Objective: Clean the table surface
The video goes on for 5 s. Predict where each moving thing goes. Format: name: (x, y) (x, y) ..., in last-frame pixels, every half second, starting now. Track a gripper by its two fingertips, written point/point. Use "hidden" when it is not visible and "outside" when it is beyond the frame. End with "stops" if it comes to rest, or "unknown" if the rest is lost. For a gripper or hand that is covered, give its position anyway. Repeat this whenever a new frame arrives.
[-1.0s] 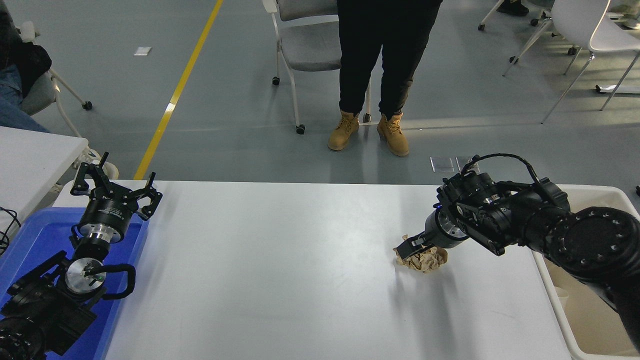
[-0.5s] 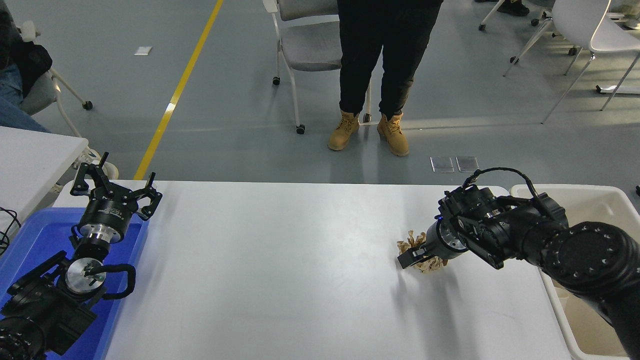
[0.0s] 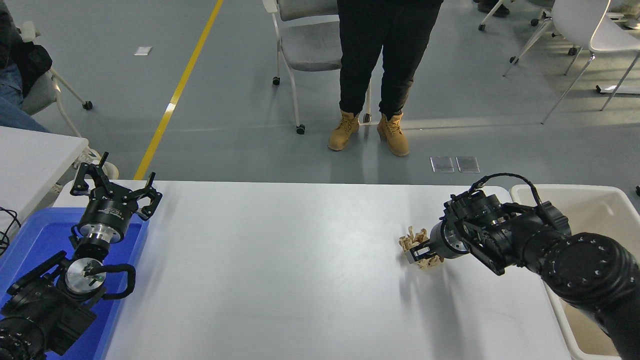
crumpled brown paper: (420, 248) (415, 219) (464, 137) (545, 110) (618, 138) hidden hidden (621, 265) (601, 278) (602, 276) hidden
right gripper: (413, 256)/(417, 246) (410, 223)/(414, 215) (455, 140)/(462, 133) (535, 111)/(545, 105) (611, 137)/(620, 130) outside outside (602, 251)/(610, 246) (582, 265)/(590, 260) (580, 264)/(589, 259) (582, 249)/(591, 244)

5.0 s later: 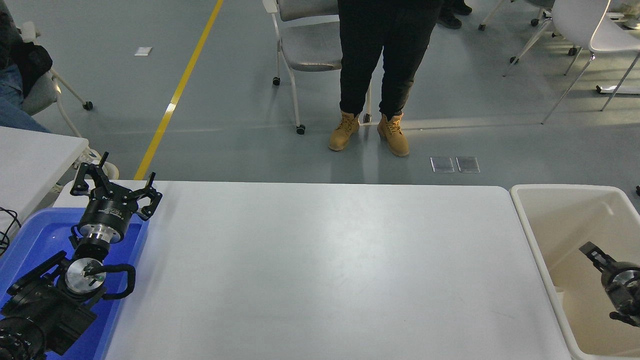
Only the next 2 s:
right gripper: (582, 249)/(591, 244) (610, 182)/(621, 178) (614, 125)/(629, 116) (600, 99)/(639, 78) (583, 85)/(637, 45)

